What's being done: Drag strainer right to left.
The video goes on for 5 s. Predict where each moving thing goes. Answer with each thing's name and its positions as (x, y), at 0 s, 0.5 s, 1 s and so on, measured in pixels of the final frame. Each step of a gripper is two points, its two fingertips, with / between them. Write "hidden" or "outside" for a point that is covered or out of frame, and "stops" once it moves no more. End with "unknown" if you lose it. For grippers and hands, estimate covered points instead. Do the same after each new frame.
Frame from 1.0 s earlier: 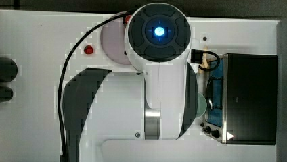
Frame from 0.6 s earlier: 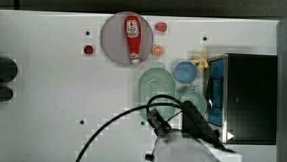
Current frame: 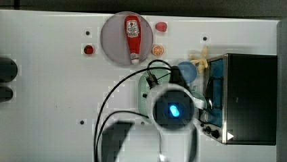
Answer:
green oval strainer: (157, 94) (157, 94) (156, 94) (148, 93) (139, 96) (126, 97) (109, 96) (91, 95) (78, 91) (72, 91) (68, 91)
gripper: (164, 108)/(152, 85) (151, 113)/(146, 95) (147, 107)/(145, 89) (137, 105)/(133, 87) (128, 110)/(125, 92) (113, 106)/(112, 88) (98, 108)/(98, 90) (79, 105)/(80, 87) (66, 102)/(67, 84) (59, 101)/(61, 83) (52, 100)/(53, 83)

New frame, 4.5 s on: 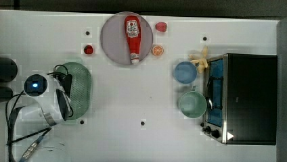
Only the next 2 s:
green oval strainer: (72, 91) (68, 91) (65, 90) stops
gripper: (59, 101)/(61, 83) (52, 100)/(53, 83) (58, 104)/(56, 85) (96, 82)/(82, 56) (227, 103)/(214, 68)

